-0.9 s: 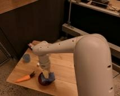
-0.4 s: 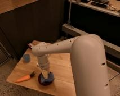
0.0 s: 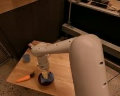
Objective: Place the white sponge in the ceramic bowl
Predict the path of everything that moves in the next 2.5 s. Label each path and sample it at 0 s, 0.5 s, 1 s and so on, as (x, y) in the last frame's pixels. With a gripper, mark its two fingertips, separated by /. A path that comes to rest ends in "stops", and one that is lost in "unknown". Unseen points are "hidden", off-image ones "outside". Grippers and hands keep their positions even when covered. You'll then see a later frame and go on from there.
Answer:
blue-gray sponge: (47, 78) (47, 78) (47, 78) (49, 76) (50, 74) (50, 74)
dark red ceramic bowl: (45, 79) (45, 79) (46, 79) (46, 77) (47, 74) (47, 73)
robot's right gripper: (46, 77)/(47, 74) (45, 80)/(47, 71) (44, 80)/(47, 70) (44, 80)/(47, 70) (44, 75)/(49, 66) (46, 71)/(52, 63)

